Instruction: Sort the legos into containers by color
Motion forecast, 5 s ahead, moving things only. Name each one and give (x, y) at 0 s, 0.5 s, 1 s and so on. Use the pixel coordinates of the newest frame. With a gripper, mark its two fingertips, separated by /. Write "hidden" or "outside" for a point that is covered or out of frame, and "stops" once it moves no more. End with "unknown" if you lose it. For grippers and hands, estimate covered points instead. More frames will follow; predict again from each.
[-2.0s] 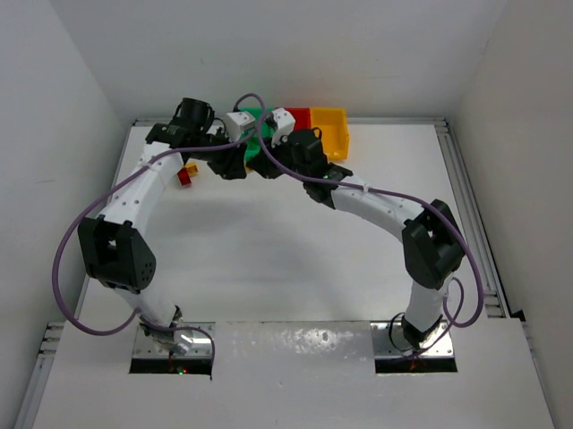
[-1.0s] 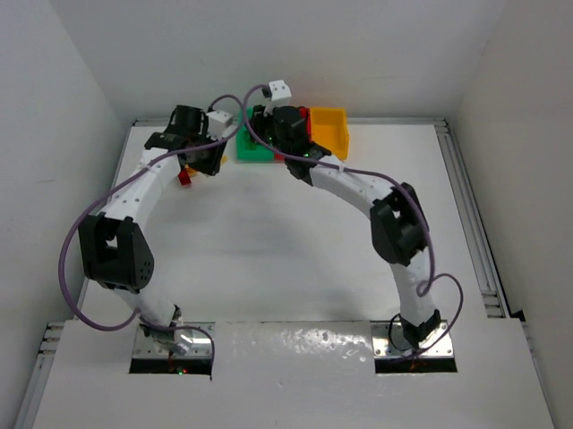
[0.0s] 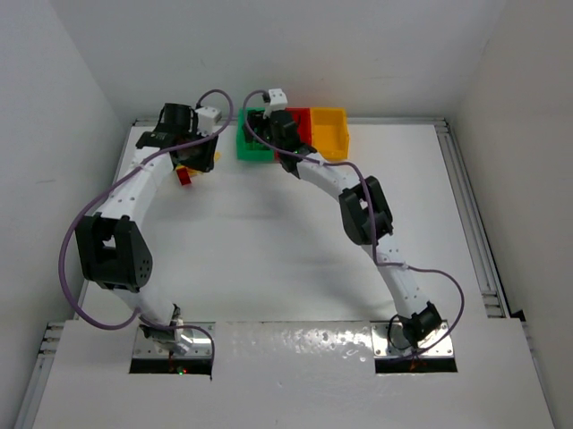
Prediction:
long yellow lego plate: (215, 157) (230, 158) (241, 156) (247, 157) (249, 150) (252, 146) hidden hidden (328, 141) stops
robot's left gripper: (203, 163)/(210, 165) (217, 163)/(223, 167) (231, 161)/(236, 166) (237, 162)/(242, 166) (239, 157)/(244, 162) (238, 156)/(245, 162) (197, 138)/(226, 150) (167, 143)/(198, 152) (154, 151)/(185, 157) (161, 157)/(189, 155) (167, 173)/(191, 169)
robot's right gripper: (246, 124)/(263, 122) (262, 129)/(275, 123) (262, 133)/(270, 138) (247, 147)/(255, 152) (245, 150)/(252, 155) (246, 151)/(247, 151) (299, 117)/(301, 118) (332, 120)/(335, 120) (322, 123)/(342, 122) (324, 111)/(347, 111) (320, 119)/(344, 118)

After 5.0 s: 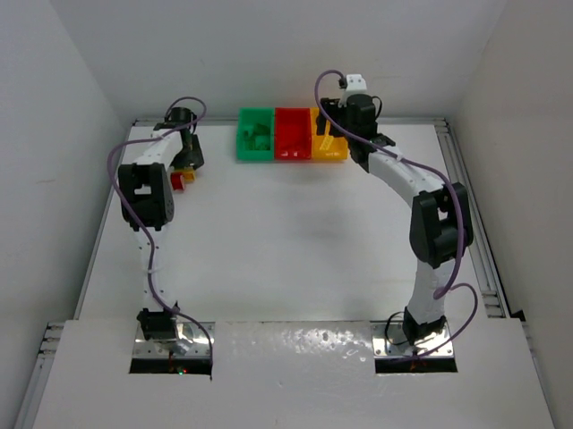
red, yellow and green lego stack: (183, 177) (183, 178) (184, 183) (190, 187) (191, 177) hidden hidden (213, 189) stops
striped yellow lego brick: hidden hidden (206, 167) (224, 176) (231, 166) (238, 171) (247, 172) (312, 202) stops
small green lego brick: hidden hidden (210, 162) (230, 172) (238, 164) (248, 169) (257, 173) (309, 206) (316, 206) (322, 206) hidden
rounded yellow lego brick: hidden hidden (216, 159) (238, 172) (246, 162) (257, 170) (266, 174) (307, 210) (316, 211) (325, 213) (324, 213)
long green lego brick: hidden hidden hidden hidden hidden hidden hidden (308, 220) (322, 217) (335, 214) (335, 214)
robot's left gripper: (166, 173)/(191, 169) (175, 175)/(190, 172) (186, 178)/(201, 181) (200, 179)/(209, 192) (207, 167)/(215, 183) (221, 170)/(227, 187) (224, 165)/(230, 180) (227, 175)/(227, 175) (255, 184)/(262, 199) (264, 185)/(271, 200) (254, 180)/(263, 196)
robot's right gripper: (320, 117)/(344, 116) (319, 120)/(342, 118) (306, 123)/(326, 117) (263, 147)/(280, 145) (248, 167)/(260, 164) (257, 152)/(263, 149) (258, 157)/(262, 156) (260, 162)/(265, 161) (305, 155)/(318, 158) (321, 202)/(342, 195) (323, 210)/(333, 204)

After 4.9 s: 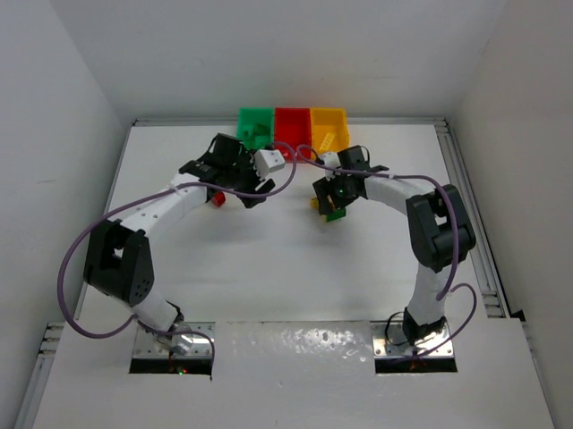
striped yellow lego brick: (316, 203) (309, 202) (271, 189) (256, 184) (252, 183) (243, 177) hidden (252, 183) (252, 188) (253, 196) (255, 200)
small green lego brick: hidden (314, 206) (277, 194) (262, 190) (256, 188) (249, 180) (249, 171) (253, 175) (256, 185) (259, 195) (263, 201)
rounded yellow lego brick: (325, 213) (322, 213) (283, 203) (267, 199) (265, 199) (282, 210) (299, 206) (307, 209) (305, 216) (304, 219) (303, 221)
long green lego brick: (336, 214) (331, 213) (293, 204) (278, 201) (276, 200) (291, 211) (311, 206) (319, 208) (315, 216) (311, 224) (307, 231)
robot's left gripper: (255, 181)/(264, 197) (251, 184)/(258, 204) (241, 176)/(247, 203) (245, 168)/(249, 193) (251, 181)/(251, 190) (240, 176)/(242, 185) (239, 159)/(243, 167) (246, 178)/(251, 184) (248, 188)/(252, 194) (251, 197)/(253, 204) (255, 199)/(257, 207)
robot's right gripper: (322, 211)/(336, 203) (318, 209)/(323, 204) (278, 198)/(283, 194) (264, 193)/(268, 189) (261, 192)/(266, 188) (277, 204)/(282, 200) (299, 200)/(305, 198) (308, 201)/(315, 199) (298, 212)/(310, 206) (282, 199)/(290, 182) (260, 206)/(263, 185)

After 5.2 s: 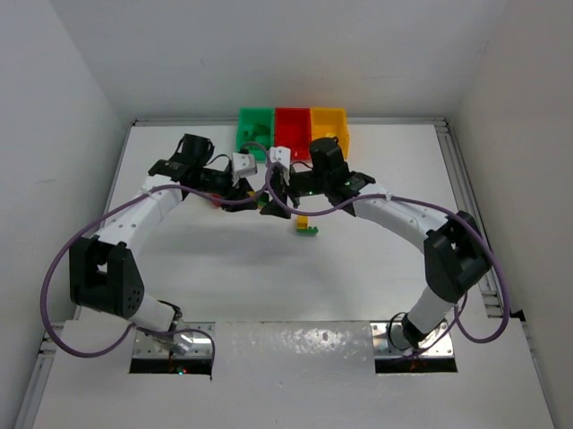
striped yellow lego brick: (255, 198) (255, 200) (248, 204) (236, 201) (229, 195) (229, 189) (235, 177) (250, 176) (255, 178) (255, 183) hidden
small green lego brick: (263, 198) (263, 198) hidden hidden hidden (260, 131) stops
robot's left gripper: (256, 197)/(257, 205) (257, 197)/(258, 205) (245, 204)/(248, 210) (228, 189)/(234, 193) (220, 190)/(227, 193) (221, 188)/(227, 192) (230, 155)/(235, 163) (249, 162)/(252, 170) (259, 180)/(260, 189) (259, 182)/(261, 191) (235, 163)/(257, 180)
robot's right gripper: (260, 209)/(263, 189) (260, 200)/(261, 193) (267, 185)/(270, 179) (243, 102)/(249, 100) (252, 119)/(258, 118) (247, 121)/(264, 119) (263, 115)/(283, 104) (277, 190)/(287, 162) (261, 200)/(264, 174) (260, 194)/(261, 184) (296, 146)/(302, 142)

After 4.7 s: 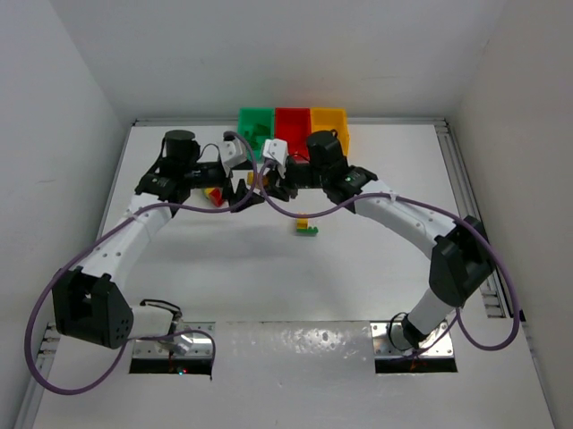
striped yellow lego brick: (256, 179) hidden hidden (321, 132) stops
rounded yellow lego brick: (303, 221) (303, 221) (303, 221) (303, 221) (303, 221) (303, 221) (295, 223) (294, 223) (294, 223) (292, 225) (290, 227)
robot's left gripper: (255, 168)/(264, 197) (225, 168)/(250, 181) (214, 174)/(242, 185) (219, 176)/(244, 190) (277, 187)/(286, 204) (296, 206)/(317, 220) (287, 211)/(309, 220) (293, 202)/(312, 216) (293, 204)/(280, 229) (304, 214)/(290, 234) (299, 223)/(294, 230)
robot's right gripper: (261, 188)/(263, 179) (312, 115)/(319, 113) (323, 122)/(330, 122) (319, 123)/(339, 123) (333, 147)/(357, 141) (356, 200)/(377, 200) (359, 201)/(380, 202) (356, 202)/(378, 201) (351, 204)/(372, 201) (351, 210)/(371, 207) (350, 210)/(371, 206)

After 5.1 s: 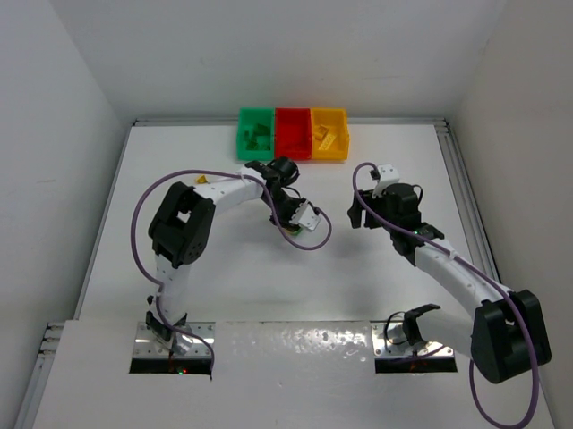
rounded yellow lego brick: (290, 227) (284, 189) (286, 191) (287, 191) hidden hidden hidden hidden (322, 105) (328, 120) (331, 129)
long green lego brick: (297, 231) hidden (292, 190) (294, 191) (304, 197) (338, 207) (341, 201) (344, 195) (342, 194) (346, 197) (348, 192)
robot's left gripper: (299, 223)/(294, 230) (283, 183)/(284, 192) (286, 193)/(286, 202) (287, 192)/(287, 201) (288, 193)/(288, 202) (288, 184)/(289, 193) (316, 129)/(321, 135) (317, 113)/(323, 117) (316, 96)/(323, 99) (324, 117)/(330, 120) (324, 112)/(338, 120)
robot's right gripper: (350, 210)/(370, 207) (337, 160)/(351, 163) (301, 173)/(315, 176) (291, 183)/(304, 186) (291, 185)/(292, 185) (344, 198)/(345, 199) (357, 190)/(358, 190) (353, 181)/(354, 182) (343, 181)/(344, 182) (347, 184)/(348, 184) (349, 181)/(350, 181)

